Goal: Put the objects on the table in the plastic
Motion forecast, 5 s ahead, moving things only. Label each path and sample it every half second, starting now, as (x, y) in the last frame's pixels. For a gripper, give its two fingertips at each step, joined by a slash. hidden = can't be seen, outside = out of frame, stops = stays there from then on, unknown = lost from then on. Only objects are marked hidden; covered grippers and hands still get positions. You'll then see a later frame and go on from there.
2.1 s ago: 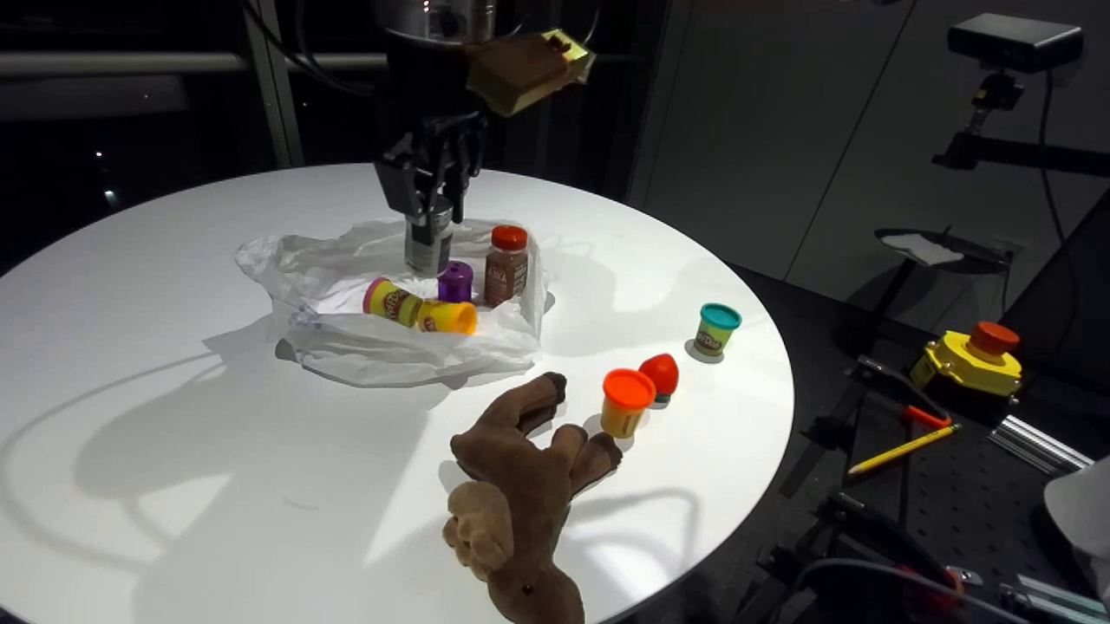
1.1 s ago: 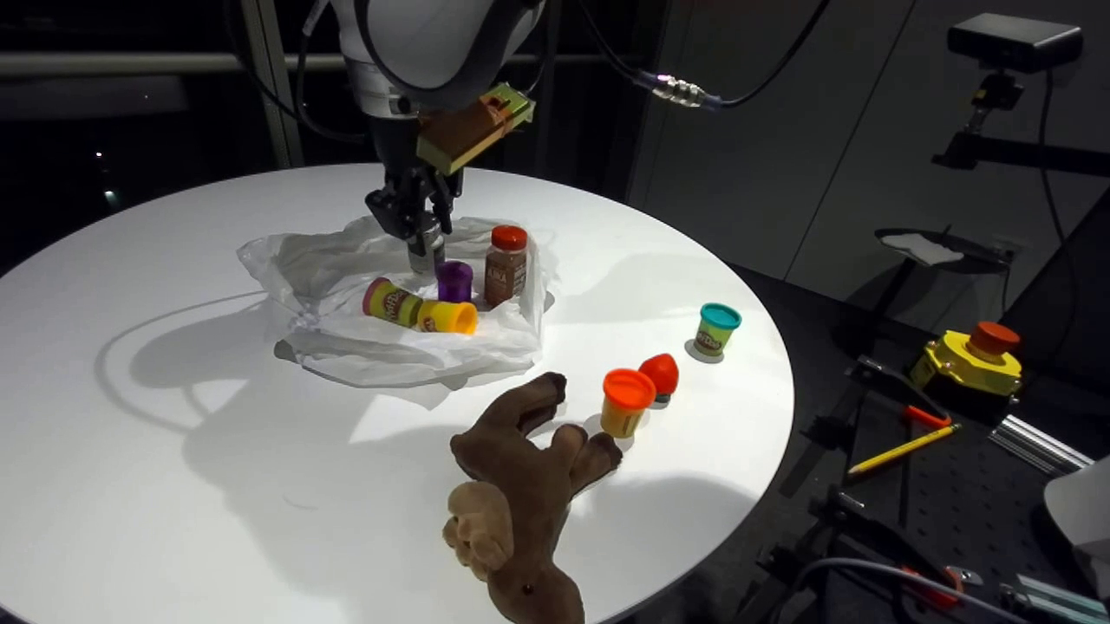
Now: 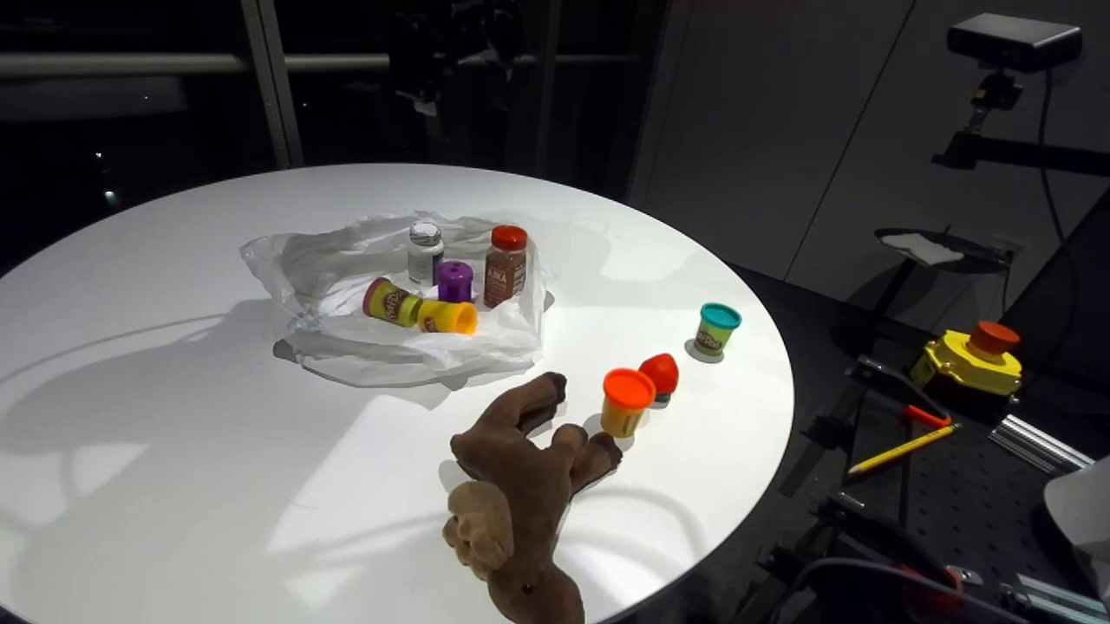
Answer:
Play-Doh tub with teal lid: (716, 328) (716, 328) (716, 328) (716, 328) (716, 328) (716, 328) (716, 333) (685, 297) (589, 258) (490, 266) (415, 274)
gripper: (499, 105)/(445, 134) (641, 138)/(614, 171) (725, 215)/(730, 241) (722, 245)/(734, 264) (723, 292)/(740, 320) (718, 302)/(736, 334) (716, 322)/(724, 340) (688, 289)/(689, 305) (595, 217)/(588, 235) (498, 260)/(485, 280) (403, 255)/(383, 275)

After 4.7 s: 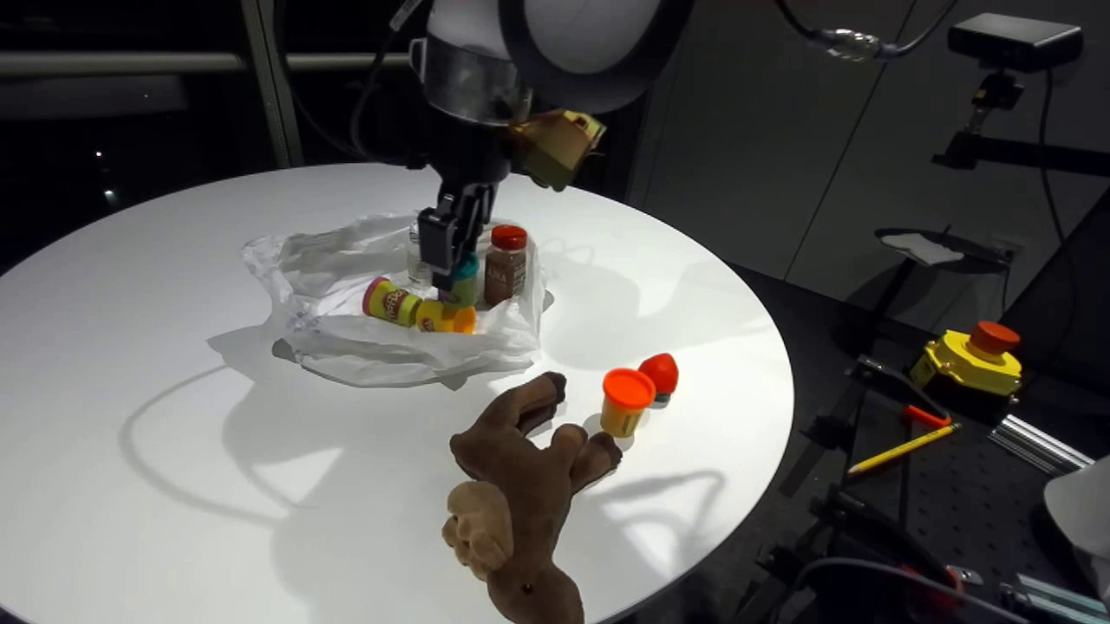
Play-Doh tub with teal lid: (458, 279) (393, 271) (351, 281) (344, 311) (350, 317) stops
Play-Doh tub with pink lid: (392, 303) (389, 303) (369, 299) stops
gripper: (460, 265)/(445, 285) (392, 253)/(371, 273) (352, 261)/(328, 281) (337, 298)/(313, 321) (375, 305)/(351, 336) (401, 217)/(352, 253) (528, 190)/(481, 215) (625, 282)/(593, 315) (659, 333)/(641, 378) (656, 355)/(651, 410) (643, 361)/(647, 417)

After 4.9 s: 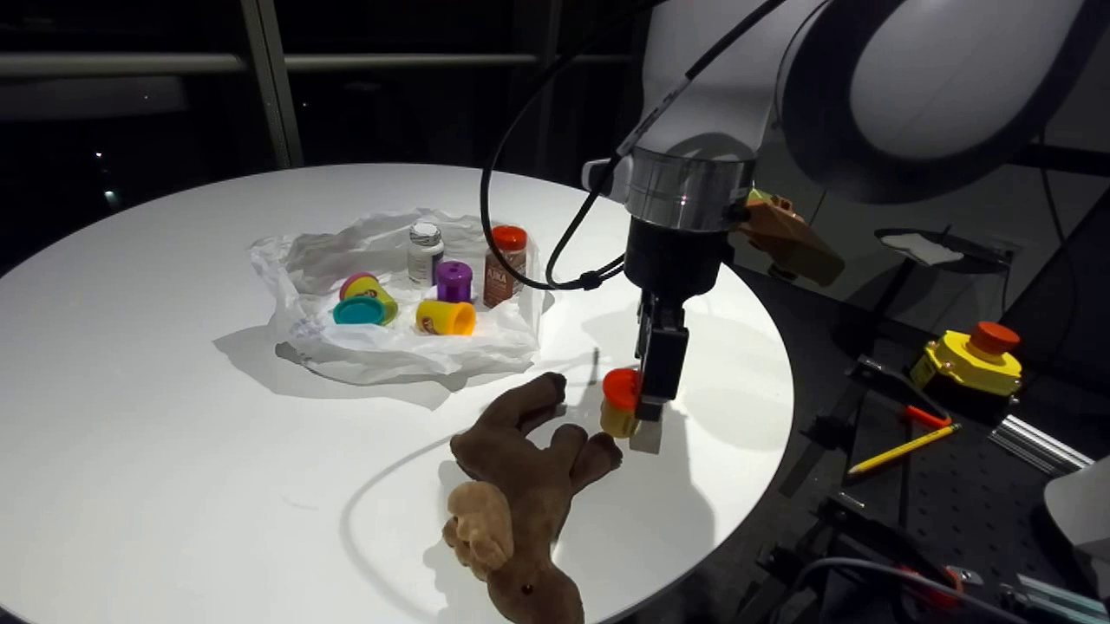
Play-Doh tub with orange lid: (624, 402) (624, 401) (610, 387) (528, 309) (449, 241) (402, 261) (408, 283) stops
gripper: (643, 359)/(647, 416) (634, 368)/(641, 423) (621, 379)/(625, 408) (557, 288)/(552, 315) (459, 226)/(443, 250) (405, 247)/(385, 269) (421, 262)/(404, 285) (414, 238)/(381, 281) (480, 125)/(431, 163) (634, 159)/(599, 187) (691, 266)/(676, 299)

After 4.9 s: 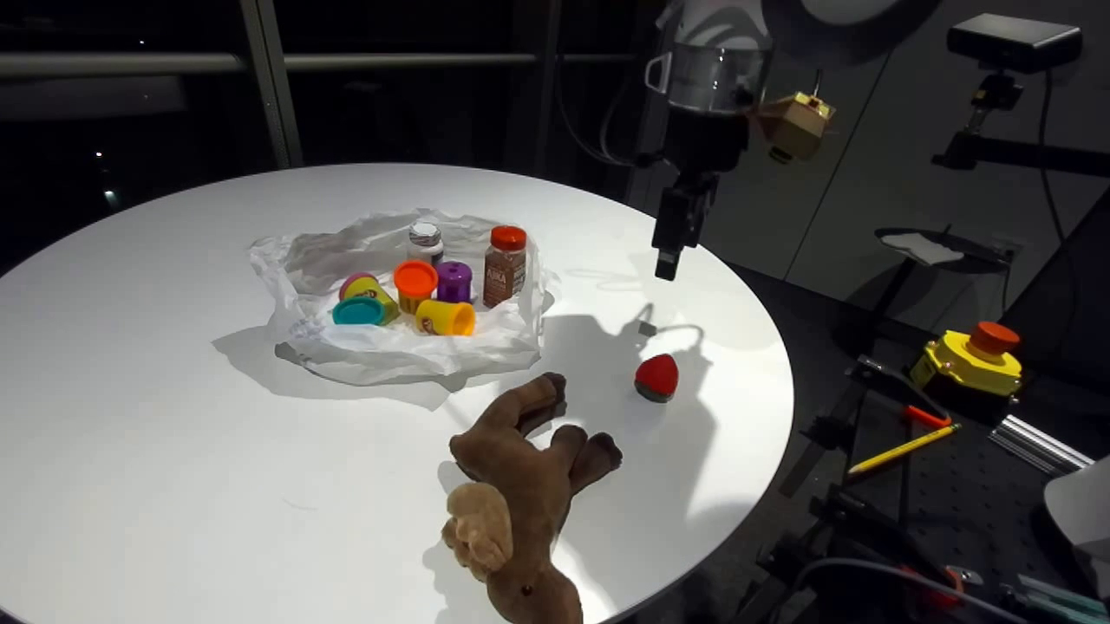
red toy strawberry: (657, 376) (657, 376) (657, 376) (657, 376) (657, 375) (655, 371) (570, 288) (510, 268) (518, 302) (524, 330) (520, 337)
gripper: (687, 247)/(666, 278) (687, 292)/(679, 331) (679, 318)/(679, 364) (666, 332)/(670, 384) (657, 346)/(661, 394) (659, 375)/(662, 399) (582, 300)/(575, 323) (506, 257)/(493, 277) (490, 274)/(466, 303) (470, 247)/(431, 290) (506, 240)/(462, 287)

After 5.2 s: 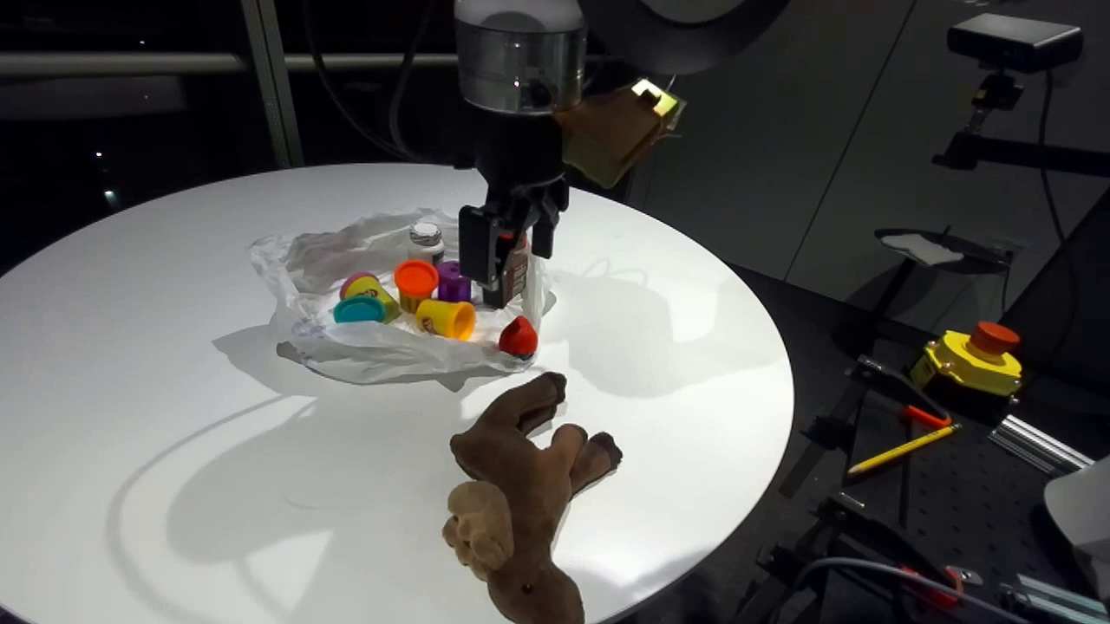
red toy strawberry: (519, 338) (519, 340) (519, 340) (518, 339) (501, 321) (480, 298) (452, 268) (449, 268) (474, 304) stops
spice jar with red lid: (506, 267) (506, 267) (506, 267) (506, 267) hidden hidden hidden (499, 261) (499, 262) (526, 275) (552, 295)
gripper: (537, 254)/(496, 300) (556, 280)/(519, 318) (546, 306)/(512, 340) (533, 331)/(506, 361) (523, 337)/(507, 354) (467, 286)/(447, 301) (449, 258)/(430, 275) (455, 237)/(421, 269) (464, 248)/(429, 287) (509, 276)/(481, 320) (518, 265)/(489, 310)

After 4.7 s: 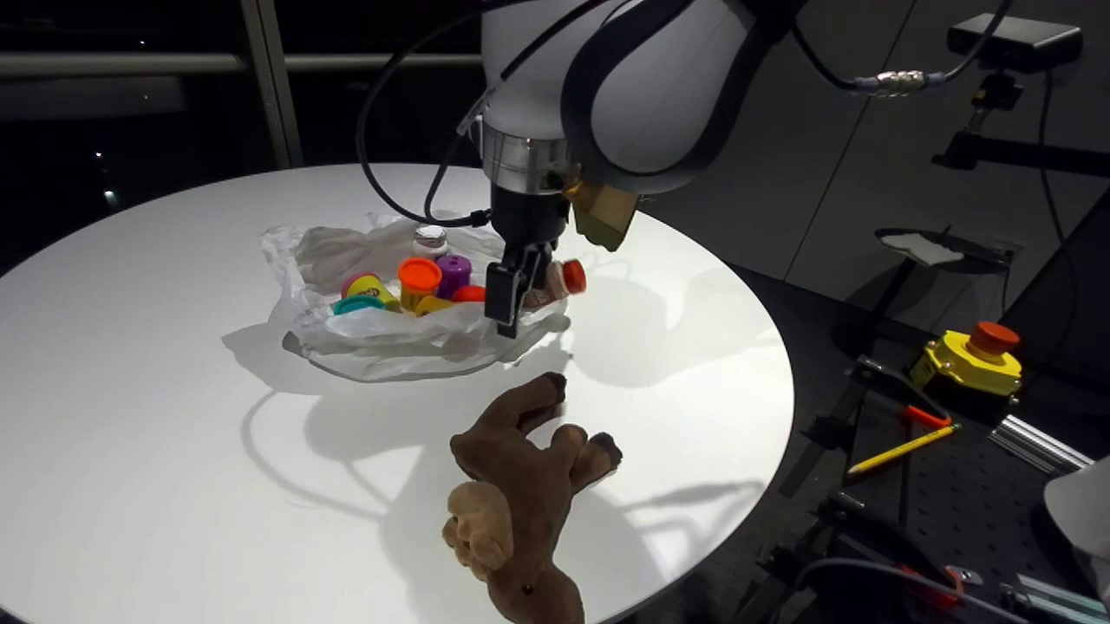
spice jar with red lid: (546, 286) (556, 302) (557, 303) (557, 303) (557, 303) (556, 303) (555, 303) (552, 301) (545, 274) (536, 252) (519, 259)
gripper: (534, 287)/(508, 332) (480, 214)/(441, 259) (538, 182)/(494, 226) (606, 239)/(590, 281) (613, 265)/(611, 301) (599, 275)/(592, 308) (600, 297)/(593, 329) (590, 310)/(586, 326) (580, 279)/(572, 296) (590, 253)/(577, 275) (553, 251)/(538, 272)

